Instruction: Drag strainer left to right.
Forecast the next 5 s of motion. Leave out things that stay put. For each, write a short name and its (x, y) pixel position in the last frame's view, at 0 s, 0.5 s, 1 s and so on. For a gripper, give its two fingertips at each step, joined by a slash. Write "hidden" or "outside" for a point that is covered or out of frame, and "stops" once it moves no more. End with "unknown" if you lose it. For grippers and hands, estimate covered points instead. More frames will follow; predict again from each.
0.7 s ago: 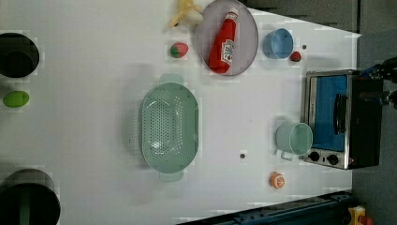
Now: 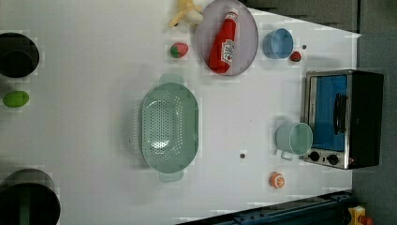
green oval strainer: (170, 127) (170, 127) (170, 127) (170, 127) (171, 127) (173, 127) (175, 126) (192, 129) (210, 125) (226, 122) (242, 121)
robot gripper: outside outside (173, 125)/(183, 159) (161, 119)/(169, 152) (166, 114)/(171, 143) (175, 113)/(180, 141) (181, 112)/(185, 140) (196, 114)/(199, 142) (212, 109)/(215, 135) (228, 105)/(231, 131) (244, 104)/(247, 129)

